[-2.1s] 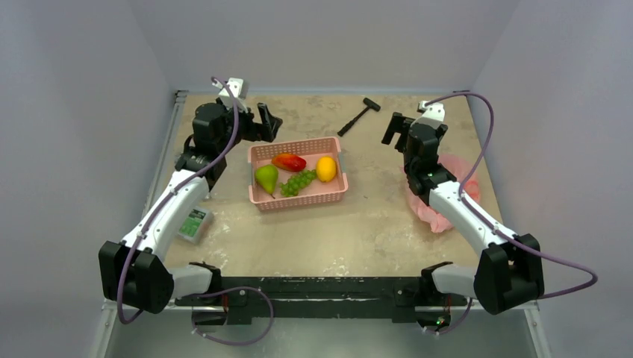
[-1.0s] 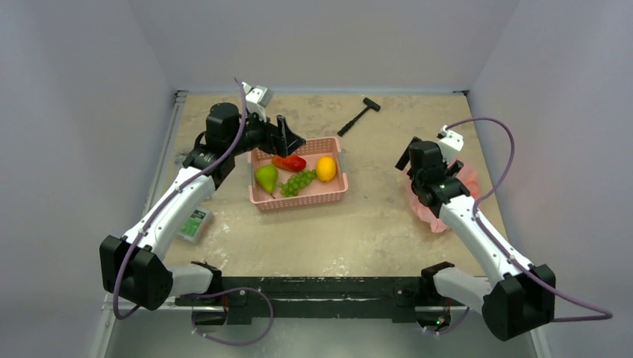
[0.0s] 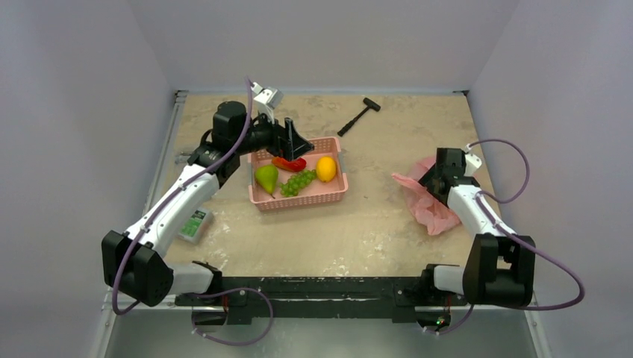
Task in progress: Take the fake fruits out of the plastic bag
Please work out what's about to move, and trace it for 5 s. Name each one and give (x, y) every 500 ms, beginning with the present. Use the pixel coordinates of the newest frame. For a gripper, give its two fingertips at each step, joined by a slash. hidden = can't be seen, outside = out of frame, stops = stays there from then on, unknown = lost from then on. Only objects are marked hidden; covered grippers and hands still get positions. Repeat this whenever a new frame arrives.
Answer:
pink plastic bag: (435, 194) (414, 205) (373, 234) (352, 246) (352, 246) (354, 244) (358, 239) (356, 238) (356, 235) (356, 231) (359, 228)
robot's left gripper: (296, 136)/(313, 146) (297, 138)/(314, 147) (302, 141)/(319, 150) (324, 163)/(339, 178) (347, 202)/(355, 224) (349, 205)/(356, 226) (356, 206)/(365, 223) (353, 198)/(362, 218) (350, 194)/(360, 215) (353, 203)/(363, 223) (354, 209)/(363, 224)
robot's right gripper: (428, 183)/(441, 195) (409, 200)/(409, 200) (367, 235)/(367, 235) (348, 245)/(363, 244) (360, 252)/(373, 254) (359, 246)/(359, 246) (376, 208)/(376, 208) (366, 236)/(379, 238) (363, 231)/(370, 233) (369, 221)/(369, 221) (370, 215)/(370, 215)

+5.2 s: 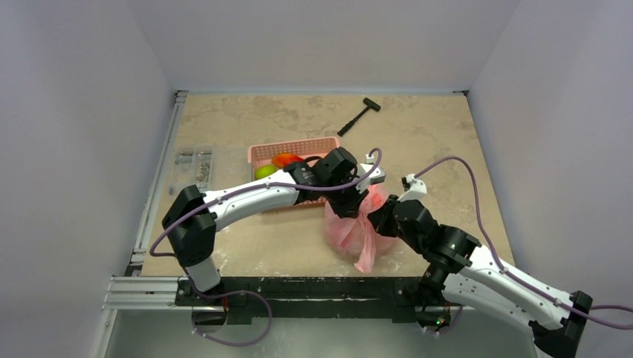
pink plastic bag: (361, 226) (365, 221) (368, 220) (367, 220) (372, 217) (374, 215) (363, 215) (359, 216) (369, 215) stops
robot's left gripper: (357, 216)/(358, 216) (350, 200)/(350, 200) (349, 199)/(349, 199) (348, 200)/(348, 200) (348, 198)/(348, 198) (348, 195)/(352, 200) (345, 187)/(356, 203) (347, 195)/(347, 195) (342, 185)/(342, 185) stops
robot's right gripper: (370, 215)/(370, 215) (394, 216)/(394, 216) (391, 211)/(397, 214) (364, 208)/(385, 213) (390, 209)/(392, 211) (414, 205)/(414, 205) (380, 199)/(380, 199) (380, 198)/(380, 198) (416, 203)/(417, 203) (377, 185)/(405, 187) (371, 180)/(401, 176)

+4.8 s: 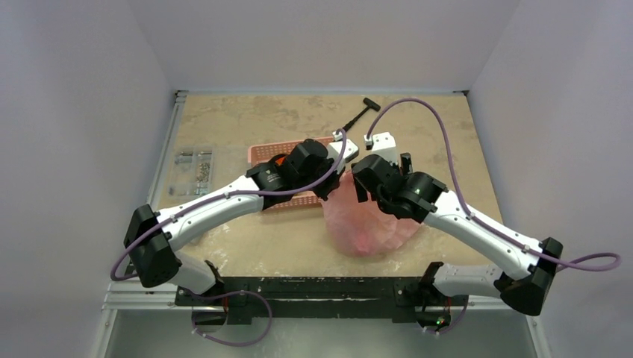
pink plastic bag: (371, 214) (370, 210) (372, 199) (360, 204) (354, 205) (353, 206) (351, 209) (352, 216) (356, 219) (365, 216) (391, 201)
robot's left gripper: (339, 185)/(339, 185) (337, 181)/(337, 181) (326, 172)/(326, 172) (326, 167)/(326, 167) (326, 166)/(326, 166) (326, 166)/(326, 166) (316, 172)/(316, 172) (302, 182)/(318, 190) (326, 187)/(353, 214) (331, 170)/(331, 170) (365, 121)/(365, 121)
robot's right gripper: (367, 185)/(397, 179) (399, 174)/(406, 175) (436, 165)/(436, 165) (403, 165)/(418, 172) (369, 160)/(402, 159) (389, 157)/(389, 157) (404, 126)/(411, 127) (357, 174)/(385, 171) (358, 188)/(386, 184) (378, 187)/(378, 187) (439, 159)/(439, 159)

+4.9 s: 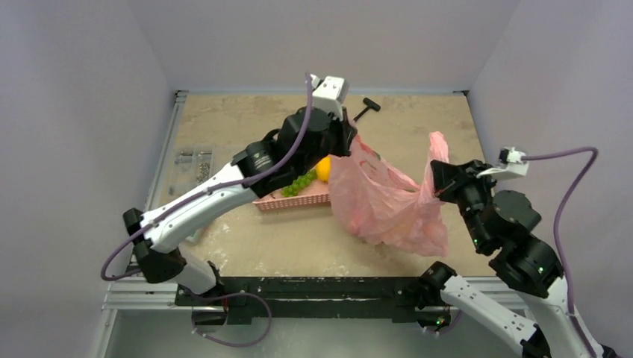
pink plastic bag: (390, 201) (402, 205) (399, 216) (399, 216) (399, 218) (397, 207) (394, 183) (392, 187) (391, 191) stops
robot's left gripper: (355, 129)/(355, 129) (374, 118)/(374, 118) (330, 149)/(356, 153) (311, 199)/(331, 197) (350, 202)/(368, 199) (386, 177)/(386, 177) (387, 138)/(387, 138) (356, 160)/(368, 158) (356, 189)/(367, 191) (351, 225)/(356, 227) (358, 233)/(363, 235)
robot's right gripper: (432, 161)/(432, 161) (384, 182)/(384, 182) (367, 209)/(371, 204) (353, 219)/(355, 216) (351, 230)/(351, 230) (350, 224)/(351, 223) (336, 234)/(340, 230) (339, 234)/(355, 218) (360, 204)/(386, 201) (379, 192)/(403, 195) (370, 199)/(392, 199)

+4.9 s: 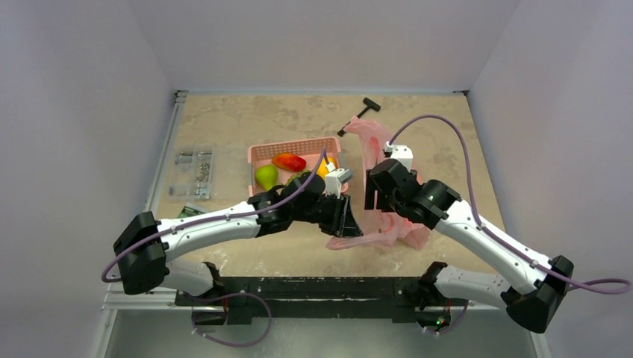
pink plastic bag: (391, 193) (392, 193) (383, 192) (381, 198) (379, 199) stops
round red fake apple: hidden hidden (381, 179) (373, 188) (370, 191) stops
orange fake mango: hidden (414, 179) hidden (404, 184) (404, 186) (403, 187) (402, 188) (402, 189) (403, 188) (405, 191) (408, 194)
robot's left gripper: (358, 234)/(362, 235) (352, 234)/(362, 238) (357, 205)/(373, 208) (340, 225)/(355, 227) (328, 224)/(344, 228) (344, 211)/(357, 222) (371, 259)/(382, 270) (366, 242)/(382, 263) (376, 217)/(380, 219) (392, 211)/(405, 217) (382, 221)/(405, 231)
robot's right gripper: (369, 198)/(392, 198) (381, 198)/(382, 198) (381, 190)/(381, 190) (404, 187)/(404, 187) (402, 188)/(402, 188) (400, 191)/(400, 191) (407, 205)/(407, 205) (405, 211)/(405, 211) (404, 198)/(404, 198) stops

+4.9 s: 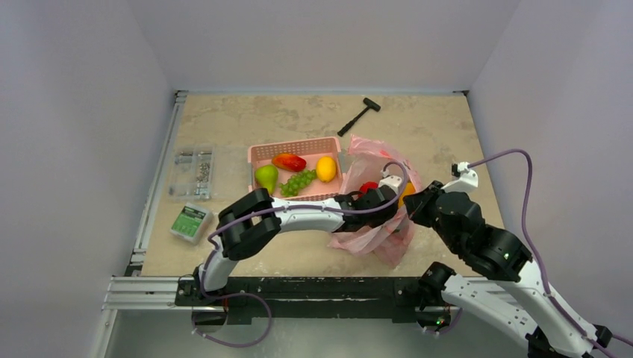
pink plastic bag: (376, 203) (378, 203) (377, 204) (378, 205) (383, 214) (384, 220) (385, 215) (389, 210) stops
robot's left gripper: (383, 219)/(406, 229) (389, 221)/(404, 228) (391, 222)/(392, 222) (394, 207)/(395, 207) (373, 230)/(382, 237) (371, 239)/(382, 248) (386, 215)/(397, 219) (384, 216)/(395, 216) (389, 210)/(404, 210) (389, 209)/(405, 210) (389, 210)/(398, 211)
robot's right gripper: (405, 197)/(405, 197) (405, 198)/(405, 198) (407, 197)/(407, 197) (407, 199)/(407, 199) (406, 229)/(406, 229) (404, 237)/(404, 237) (402, 230)/(402, 230) (402, 227)/(402, 227) stops

